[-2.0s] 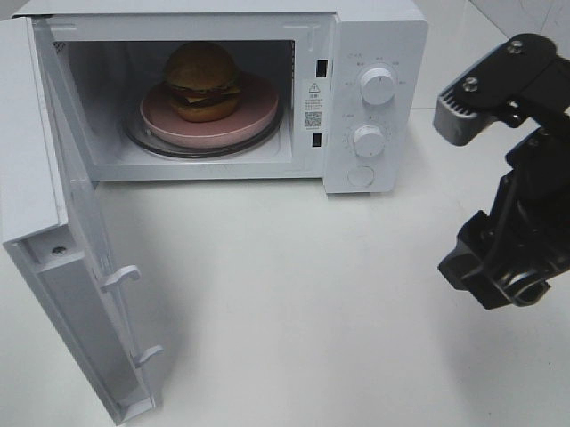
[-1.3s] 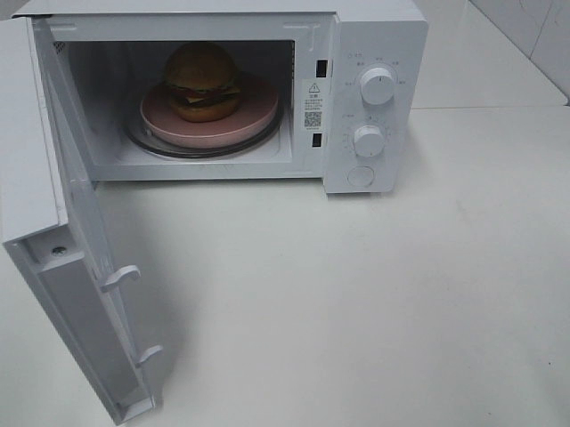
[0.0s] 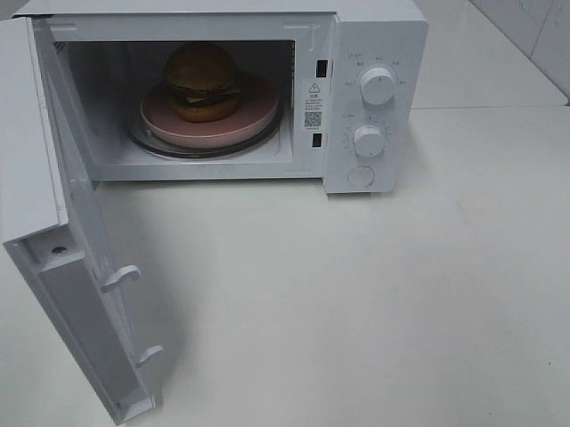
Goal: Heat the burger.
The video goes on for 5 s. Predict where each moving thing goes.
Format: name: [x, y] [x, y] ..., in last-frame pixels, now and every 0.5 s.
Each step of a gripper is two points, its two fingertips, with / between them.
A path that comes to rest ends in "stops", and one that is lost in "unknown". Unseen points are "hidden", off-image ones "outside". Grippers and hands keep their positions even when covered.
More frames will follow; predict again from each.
white microwave door: [66, 212] [66, 212] [66, 212] [66, 212] [66, 212] [66, 212] [66, 212] [66, 212] [66, 212] [112, 180] [161, 141]
left gripper: outside outside outside outside outside outside outside outside outside [53, 134]/[56, 145] [93, 124]/[97, 135]

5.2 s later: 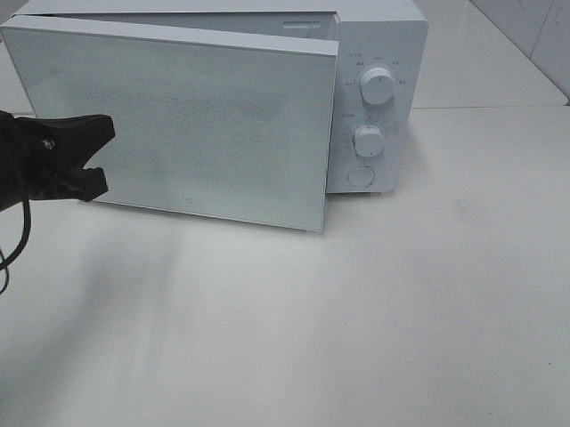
white microwave door: [181, 125] [181, 121] [181, 117] [182, 113] [182, 110] stops
left gripper: [109, 120]/[113, 132] [165, 101]/[170, 111] [221, 82]/[226, 90] [277, 62]/[282, 68] [297, 55]/[303, 62] [310, 57]/[316, 63] [298, 91]/[305, 96] [289, 141]/[296, 143] [261, 200]/[268, 199] [151, 199]/[158, 198] [48, 165]/[55, 164]

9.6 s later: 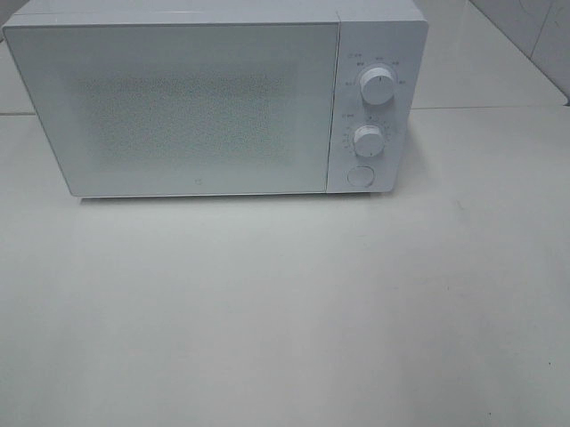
right gripper: outside outside [536, 82]/[543, 72] [513, 86]/[543, 83] [462, 104]/[529, 103] [416, 133]/[500, 131] [393, 156]/[480, 154] [372, 160]/[455, 158] [355, 150]/[433, 149] [347, 140]/[421, 140] [341, 138]/[413, 138]

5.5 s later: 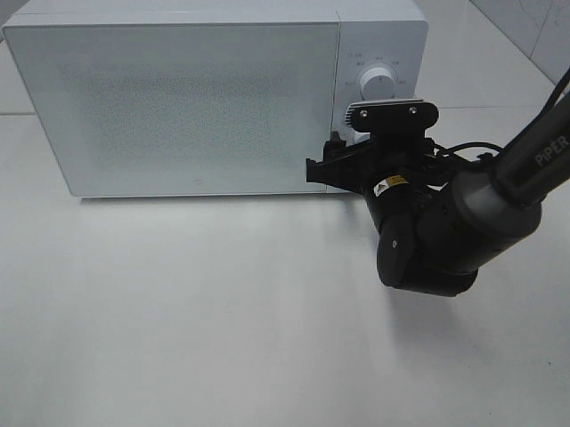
right gripper: [335, 136]/[405, 136] [352, 137]/[386, 137] [352, 137]/[386, 137] [353, 134]/[384, 142] [355, 132]/[382, 148] [358, 129]/[378, 153] [366, 125]/[365, 158] [368, 125]/[361, 158] [369, 125]/[359, 157] [368, 125]/[357, 160] [363, 124]/[352, 167]

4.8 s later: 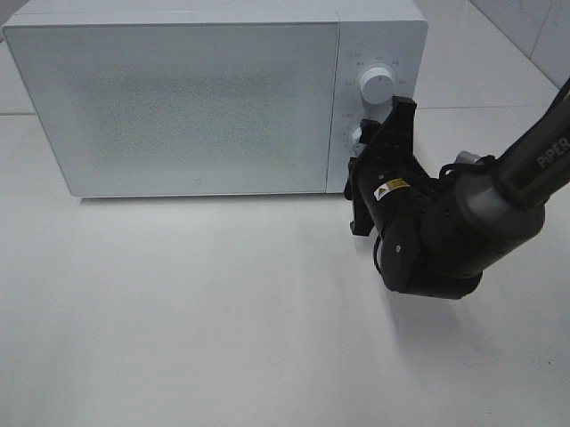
right gripper: [366, 125]/[355, 164] [363, 125]/[352, 171] [370, 128]/[362, 178] [396, 128]/[400, 183] [385, 160]/[397, 194] [366, 222]/[368, 222] [422, 268]/[417, 254] [527, 288]/[523, 276] outside outside outside

